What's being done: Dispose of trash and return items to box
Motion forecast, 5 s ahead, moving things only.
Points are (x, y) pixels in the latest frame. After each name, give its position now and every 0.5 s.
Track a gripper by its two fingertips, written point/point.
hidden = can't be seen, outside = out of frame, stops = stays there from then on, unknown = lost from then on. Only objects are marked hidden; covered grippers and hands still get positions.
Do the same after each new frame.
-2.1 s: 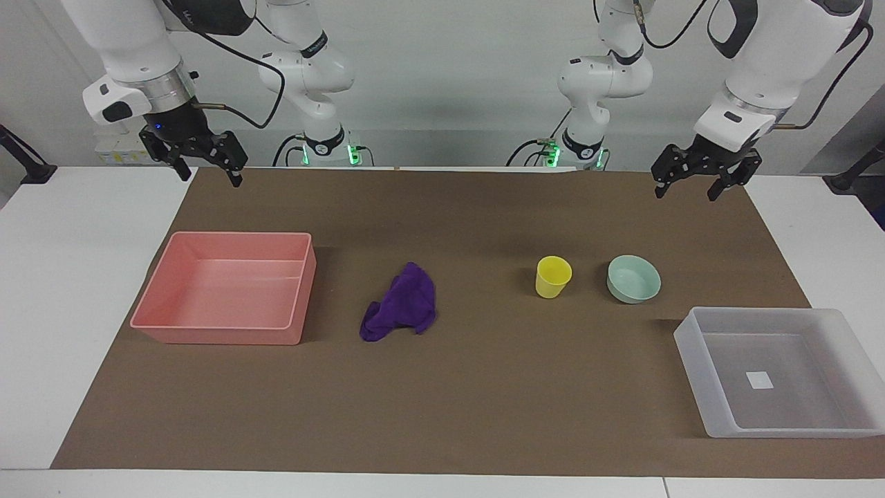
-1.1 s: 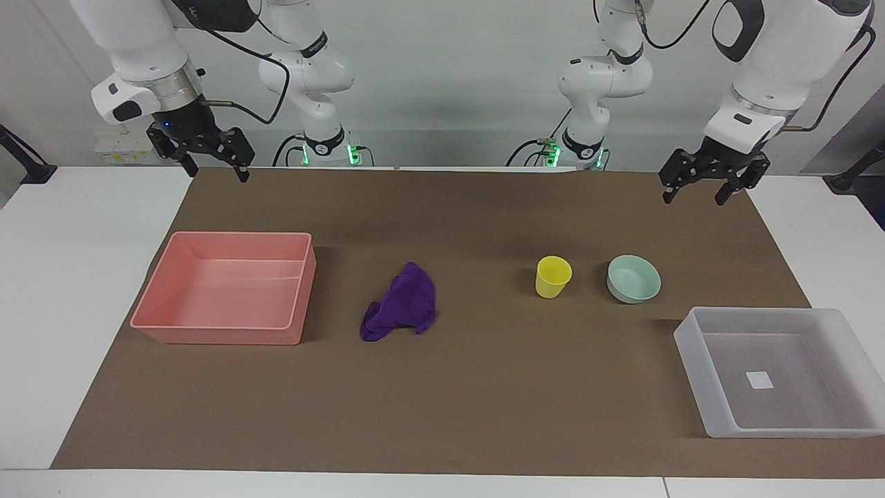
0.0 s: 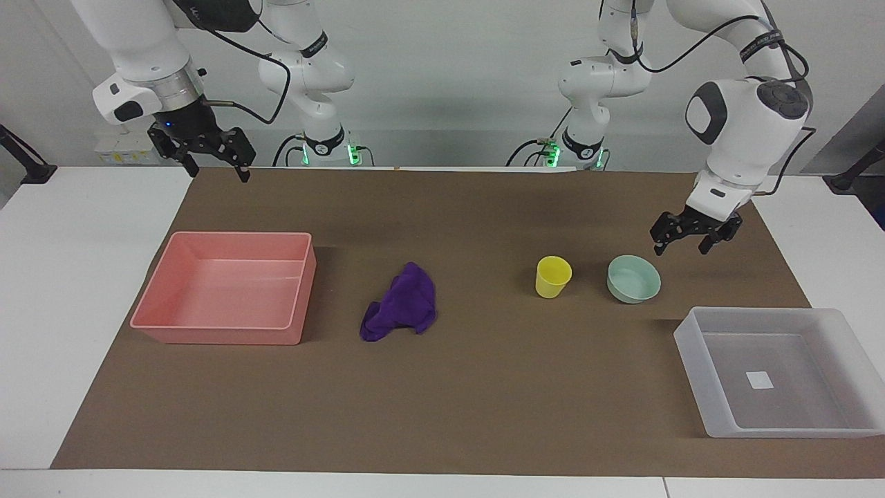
purple cloth: (401, 303) (401, 303) (401, 303) (401, 303) (401, 306) (393, 306) (368, 292) (332, 259) (276, 239) (234, 248) (233, 273)
pale green bowl: (633, 279) (633, 279) (632, 279) (631, 279) (682, 294) (750, 333) (772, 359) (767, 365) stops
robot's left gripper: (654, 262)/(692, 260) (635, 277)/(668, 275) (638, 280)/(656, 279) (660, 279)/(661, 279) (722, 293)/(723, 293) (791, 331)/(792, 331) (800, 355)/(801, 354) (788, 357)/(790, 356) (780, 357)/(799, 354) (762, 338)/(809, 337) (664, 293)/(709, 296)
robot's right gripper: (199, 176)/(247, 180) (253, 225)/(300, 224) (322, 269)/(365, 266) (381, 295)/(419, 291) (384, 301)/(412, 297) (395, 301)/(398, 300) (360, 273)/(362, 273) (325, 232)/(328, 232) (278, 213)/(281, 213) (215, 224)/(218, 224) (229, 259)/(231, 259)

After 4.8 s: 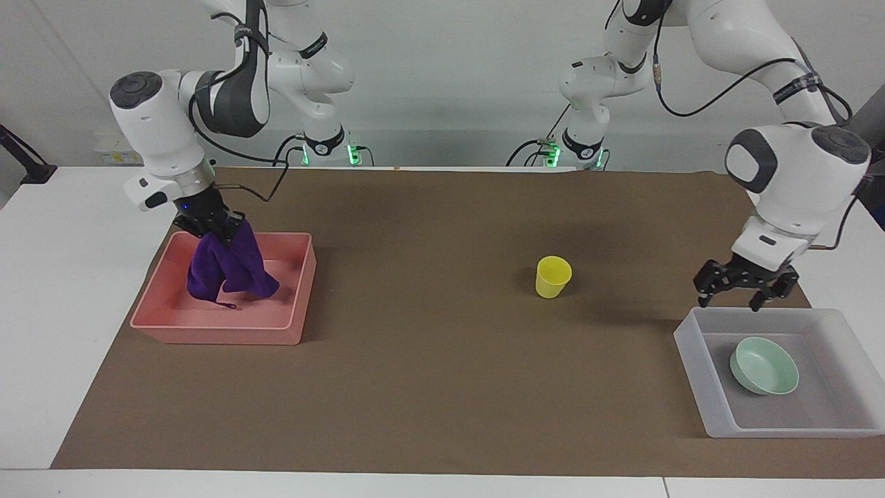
purple cloth: (230, 264) (240, 288) (247, 296) stops
yellow cup: (553, 277) (553, 277) (553, 277) (554, 279) (583, 280) (674, 289) (738, 301) (760, 331) (767, 341) (766, 348) (766, 350)
robot's left gripper: (708, 306)/(755, 308) (593, 286)/(635, 289) (559, 282)/(597, 285) (561, 283)/(572, 284) (588, 282)/(590, 282) (679, 287)/(681, 287) (781, 303)/(783, 303) (789, 331)/(791, 330) (784, 340)/(785, 339) (777, 341)/(789, 339) (740, 316)/(781, 314)
robot's right gripper: (223, 247)/(226, 247) (234, 278)/(236, 278) (233, 289)/(250, 289) (219, 273)/(262, 273) (236, 239)/(279, 242) (212, 197)/(259, 201) (192, 165)/(241, 170) stops

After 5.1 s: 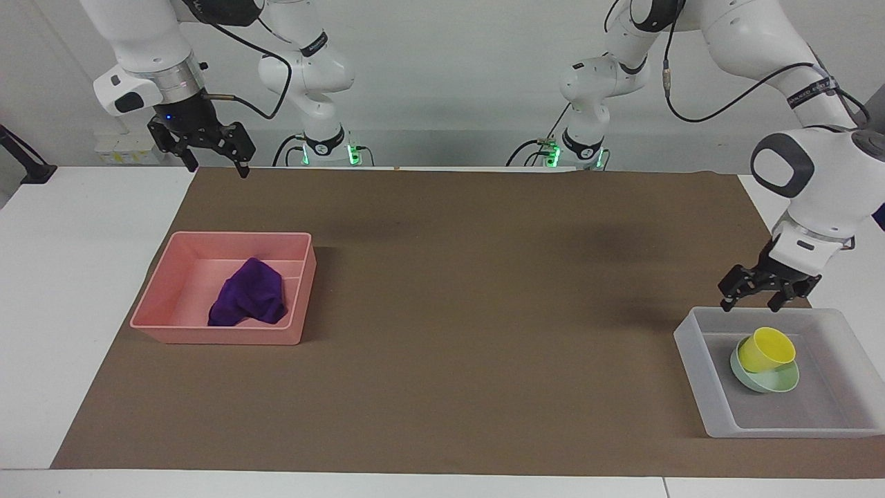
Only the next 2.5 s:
robot's left gripper: (732, 310)/(775, 309) (674, 267)/(721, 272) (677, 230)/(728, 236) (689, 204)/(742, 210) (685, 188)/(738, 195) (684, 185)/(737, 192)

